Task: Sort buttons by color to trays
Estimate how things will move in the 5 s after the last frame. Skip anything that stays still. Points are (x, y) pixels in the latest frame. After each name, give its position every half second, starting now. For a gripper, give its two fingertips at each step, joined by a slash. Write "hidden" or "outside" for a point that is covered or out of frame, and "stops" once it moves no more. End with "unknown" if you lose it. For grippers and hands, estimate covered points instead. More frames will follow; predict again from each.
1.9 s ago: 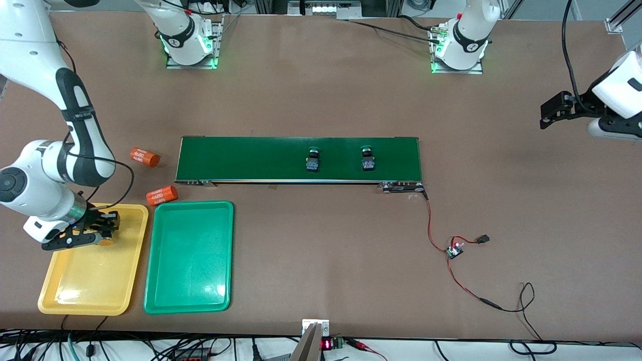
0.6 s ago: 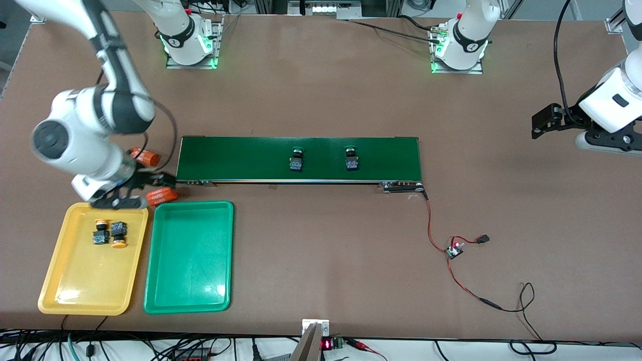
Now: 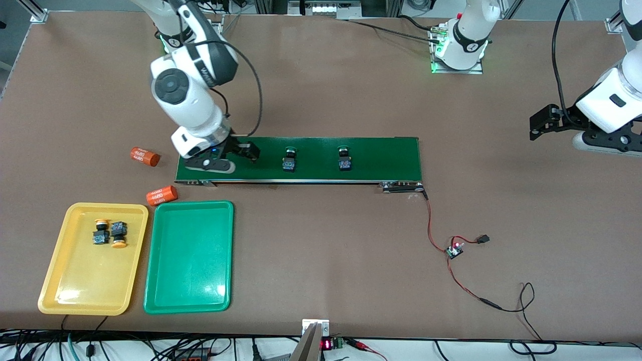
black button with green cap: (289, 159) (283, 159) (276, 159) (271, 159) (265, 159) (230, 179) (196, 209) (179, 233) (184, 237) stops
black button with green cap: (344, 158) (338, 158) (333, 158) (327, 158) (320, 158) (315, 158) (309, 158) (303, 158) (297, 158) (290, 158) (284, 158)
robot's right gripper: (225, 158)/(253, 161) (245, 156)/(272, 161) (248, 157)/(275, 161) (254, 156)/(279, 160) (259, 160)/(272, 161) (236, 177)/(248, 178) (170, 218)/(183, 218) (171, 233)/(184, 232) (171, 218)/(199, 217) (230, 160)/(257, 162) (253, 147)/(280, 150)

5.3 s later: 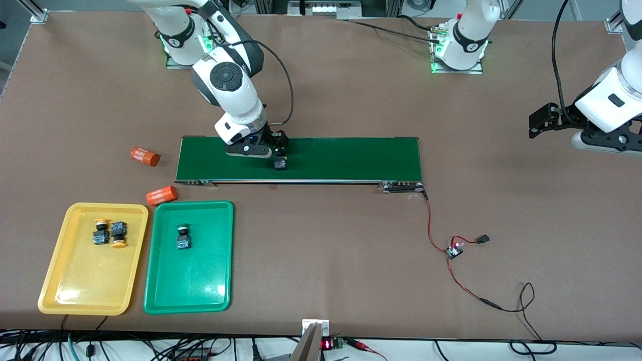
black button with green cap: (281, 158) (274, 158) (268, 158) (245, 176) (209, 210) (200, 231) stops
robot's right gripper: (254, 149)/(280, 151) (256, 151)/(282, 153) (256, 156)/(276, 157) (244, 173)/(254, 174) (201, 206)/(212, 206) (197, 227)/(207, 227) (191, 230)/(210, 230) (148, 217)/(179, 218) (85, 166)/(123, 167) (83, 151)/(119, 154) (99, 156)/(134, 159)

